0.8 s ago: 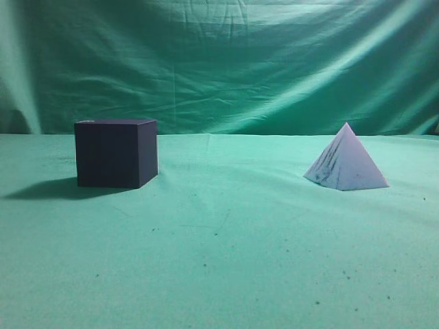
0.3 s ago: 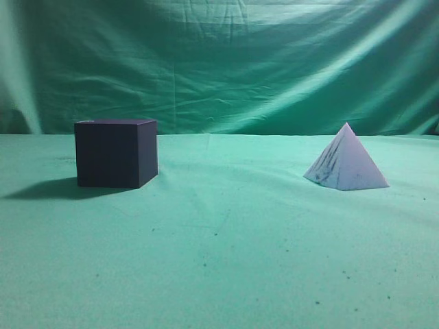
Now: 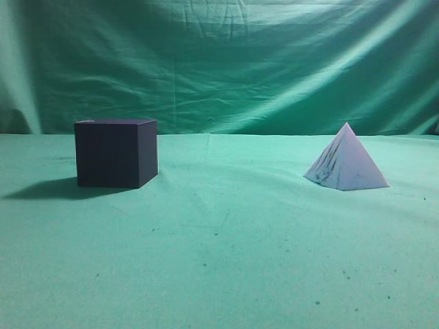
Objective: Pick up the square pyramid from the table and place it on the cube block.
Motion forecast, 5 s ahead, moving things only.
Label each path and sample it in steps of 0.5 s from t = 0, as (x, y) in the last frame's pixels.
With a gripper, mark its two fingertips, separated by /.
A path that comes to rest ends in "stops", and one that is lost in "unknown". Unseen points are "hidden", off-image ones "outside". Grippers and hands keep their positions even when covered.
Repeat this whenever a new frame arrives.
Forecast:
white paper pyramid: (346, 163) (346, 163) (346, 163) (346, 163) (346, 163) (340, 149) (329, 127) (294, 91) (167, 5) (114, 81) (112, 94)
black robot gripper: outside outside outside outside (318, 117)/(387, 115) (314, 118)/(376, 114) (306, 120)/(357, 111) (274, 102)/(317, 91) (143, 4)/(195, 0) (91, 91)/(138, 82) (79, 95)/(145, 89)

